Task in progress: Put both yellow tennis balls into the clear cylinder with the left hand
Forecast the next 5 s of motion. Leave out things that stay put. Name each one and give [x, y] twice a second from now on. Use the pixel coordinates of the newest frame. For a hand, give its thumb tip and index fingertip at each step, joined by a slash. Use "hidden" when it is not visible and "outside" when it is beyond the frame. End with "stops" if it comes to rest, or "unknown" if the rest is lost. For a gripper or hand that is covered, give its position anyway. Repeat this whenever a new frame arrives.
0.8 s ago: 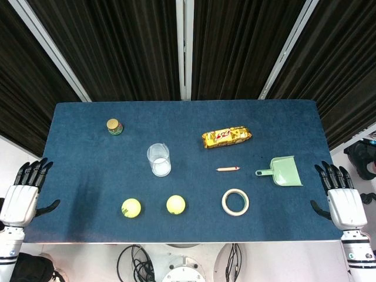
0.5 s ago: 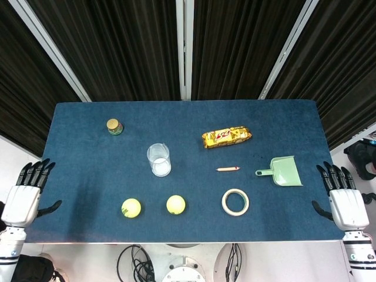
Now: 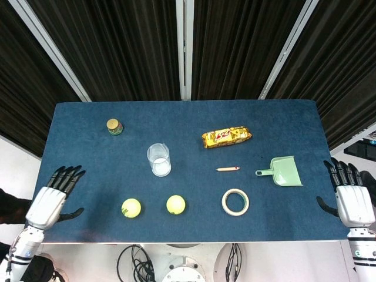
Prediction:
yellow tennis ball: [131, 208] [131, 208] [131, 208] [131, 208] [131, 205] [125, 178] [139, 160] [153, 154] [158, 160] [161, 166] [162, 166]
left robot hand: [83, 209]/[85, 172] [115, 222]/[131, 187] [124, 223]/[140, 193] [126, 221]/[139, 197] [127, 216]/[137, 195] [124, 190]/[129, 169] [139, 172]/[144, 151] [152, 165]/[159, 144] [155, 163]/[163, 137] [160, 182]/[172, 158] [167, 205]/[183, 187]

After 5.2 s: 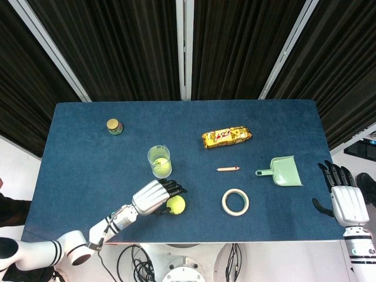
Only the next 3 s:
yellow tennis ball: [176, 204] [176, 204] [176, 205] [182, 201] [168, 160] [158, 155] [159, 160]
left robot hand: [170, 209]/[186, 192] [172, 214]/[189, 197] [173, 214]/[186, 200] [179, 211]/[191, 195] [168, 172]/[176, 153] [158, 165]/[166, 146] [156, 163]/[167, 133]

